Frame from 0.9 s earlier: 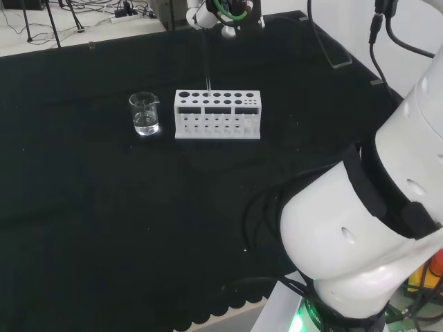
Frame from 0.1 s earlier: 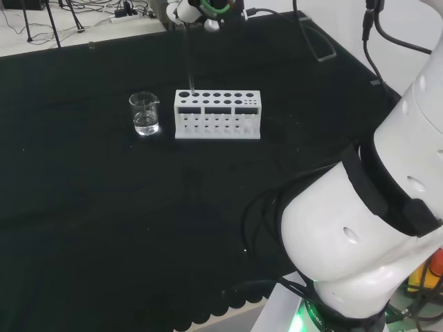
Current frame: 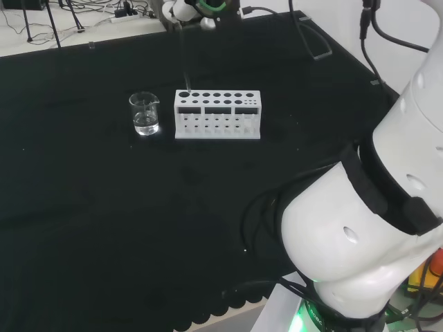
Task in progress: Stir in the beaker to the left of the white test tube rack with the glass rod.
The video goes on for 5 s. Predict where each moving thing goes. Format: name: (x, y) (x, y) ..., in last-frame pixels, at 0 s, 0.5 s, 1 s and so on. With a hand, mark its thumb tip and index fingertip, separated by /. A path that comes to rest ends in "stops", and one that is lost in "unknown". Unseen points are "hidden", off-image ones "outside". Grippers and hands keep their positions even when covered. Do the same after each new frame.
glass stirring rod: (184, 55) (164, 55) (150, 57) (139, 60) (136, 61) (137, 67) (137, 76) (141, 81) stops
five-fingered robot hand: (180, 15)/(173, 18) (161, 15)/(154, 17) (147, 17)/(139, 20) (135, 19)/(128, 22) (133, 20)/(125, 23) (134, 27)/(127, 31) (134, 38)/(127, 42) (137, 45)/(131, 49) (141, 45)/(135, 49) (139, 45)/(133, 49) (138, 45)/(132, 49)

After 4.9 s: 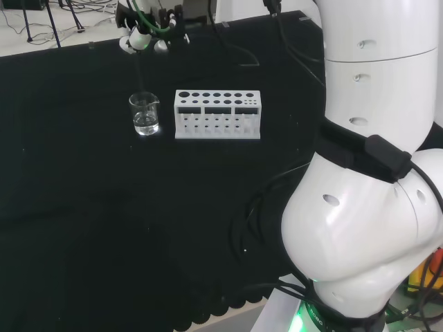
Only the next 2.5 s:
robot's hand: (132, 41) (143, 46) (133, 45) (127, 42) (139, 46) (128, 50)

